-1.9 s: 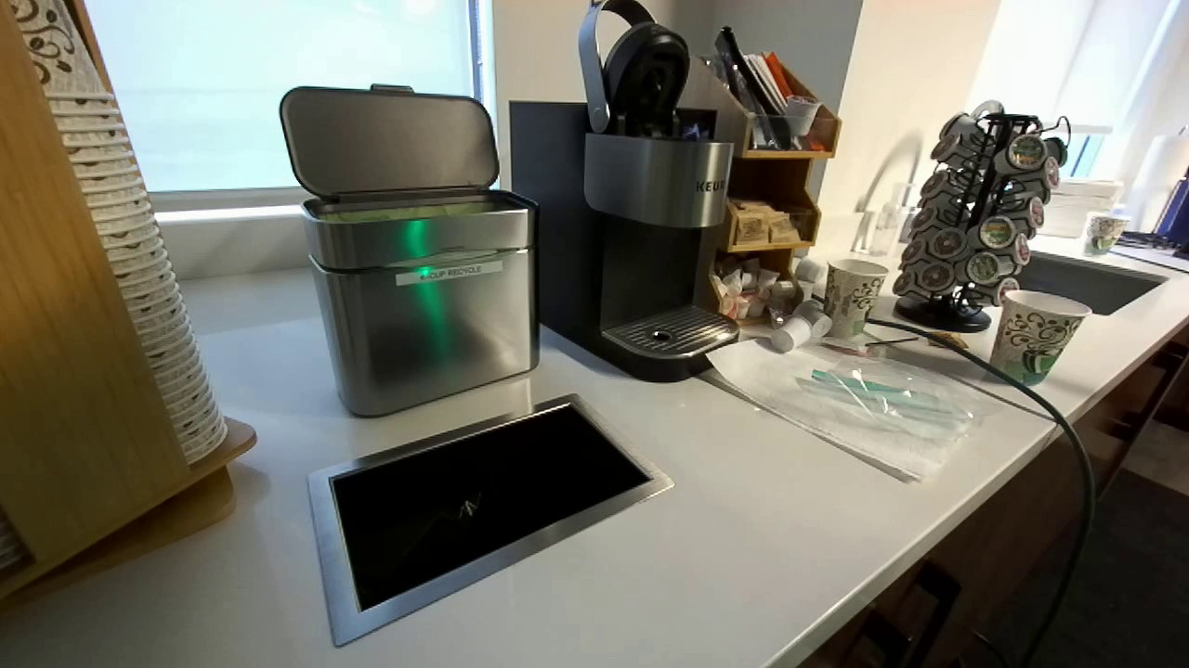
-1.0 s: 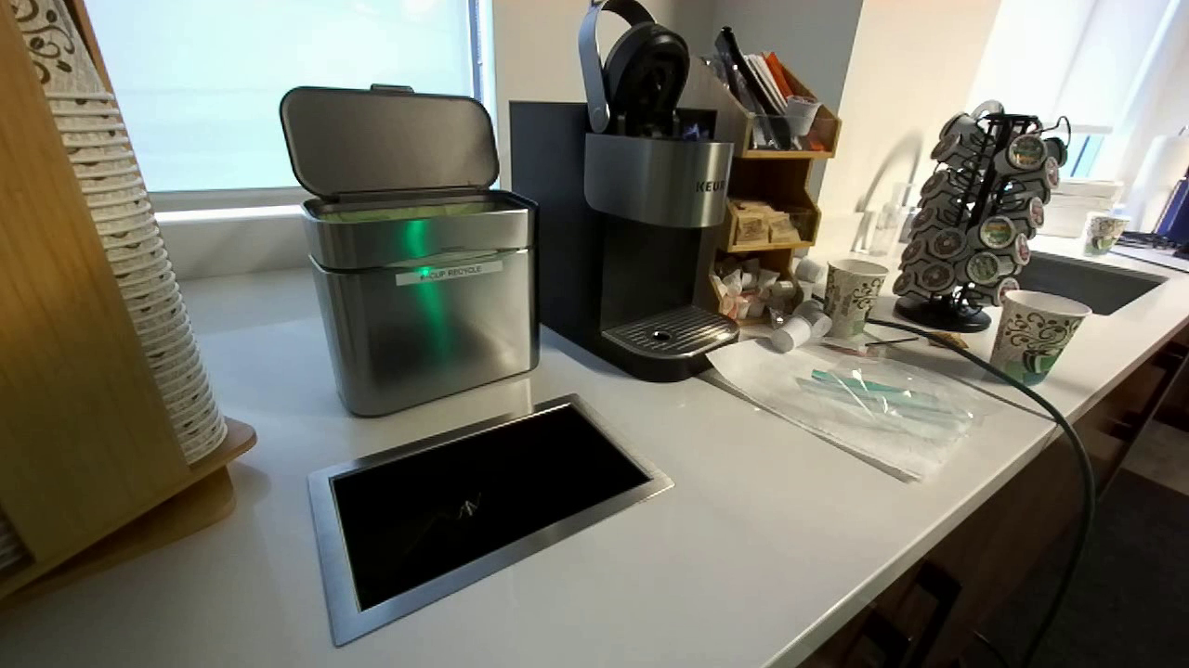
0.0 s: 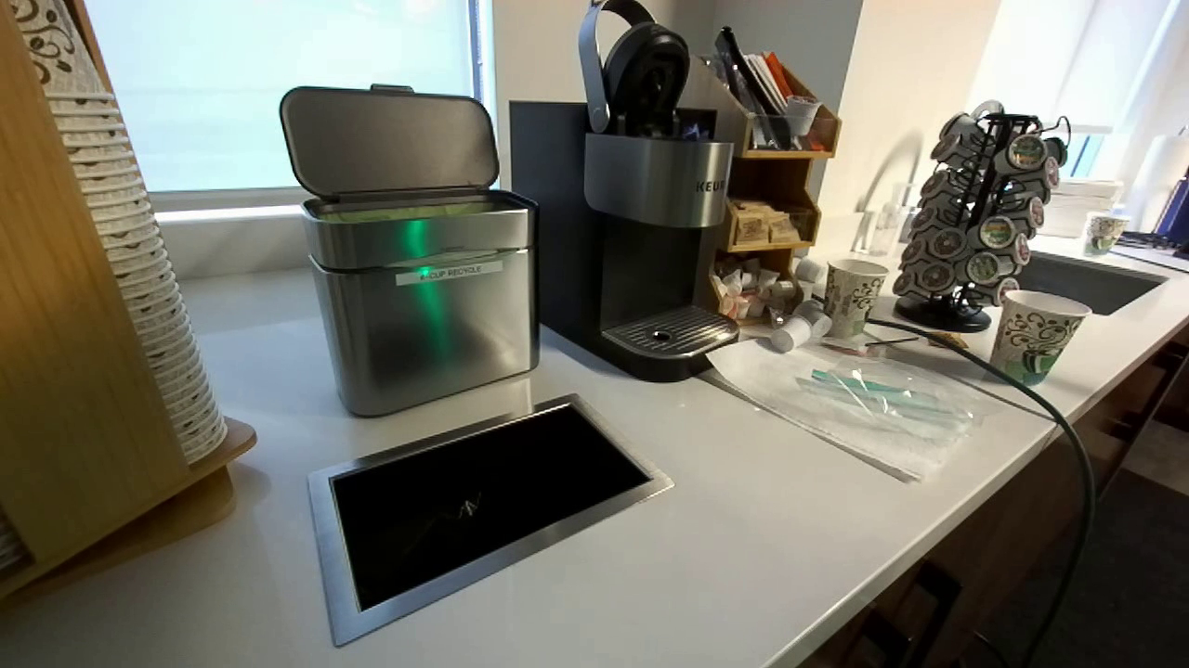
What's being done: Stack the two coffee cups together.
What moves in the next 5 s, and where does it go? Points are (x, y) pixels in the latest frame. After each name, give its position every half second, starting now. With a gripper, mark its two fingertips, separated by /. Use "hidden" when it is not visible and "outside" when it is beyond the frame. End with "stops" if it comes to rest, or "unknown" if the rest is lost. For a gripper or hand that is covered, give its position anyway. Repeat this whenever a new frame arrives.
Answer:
gripper: outside outside outside outside outside outside (1185, 207)/outside (1126, 223)/(1137, 254) (1111, 237)/(1119, 267) (1063, 303)/(1075, 329) (1032, 323)/(1039, 340)

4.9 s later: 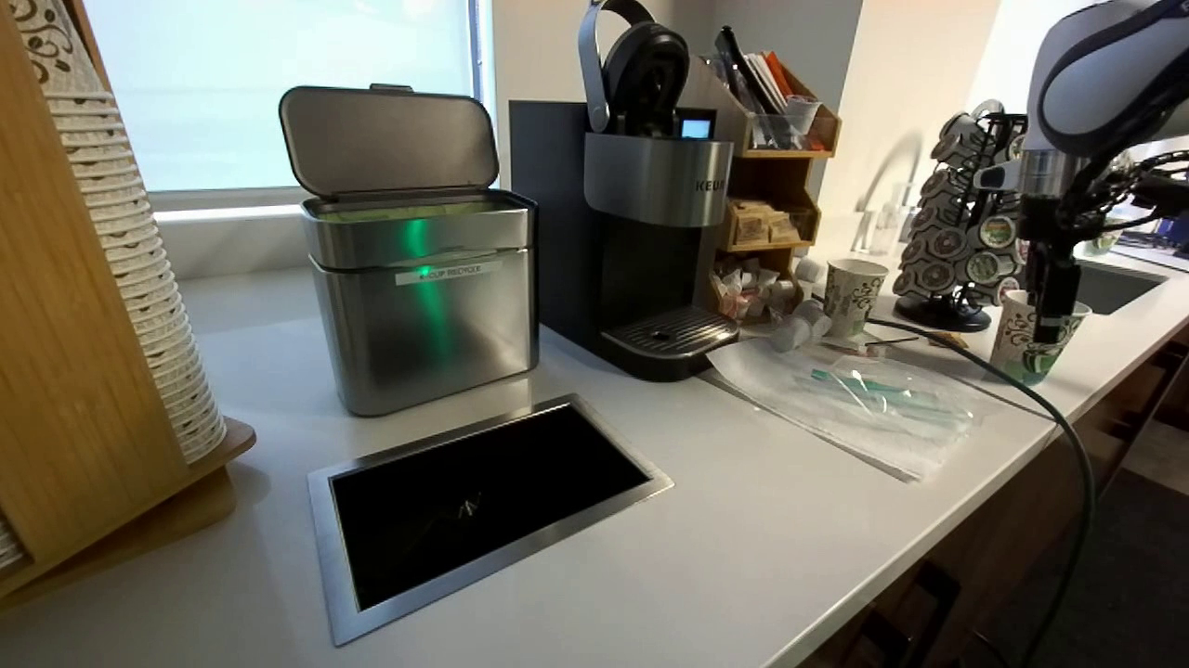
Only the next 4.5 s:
patterned paper coffee cup: (1035, 336) (1034, 335) (1020, 319) (981, 233) (904, 193) (871, 207) (872, 219) (873, 232) (862, 264) (853, 293)
gripper: (1035, 321)/(1045, 342) (1030, 320)/(1032, 326) (1029, 303)/(1030, 304) (1004, 214)/(1004, 216) (930, 187)/(930, 189) (894, 202)/(894, 204) (897, 217)/(897, 218) (893, 222)/(893, 224) (895, 217)/(898, 230) (928, 200)/(936, 229)

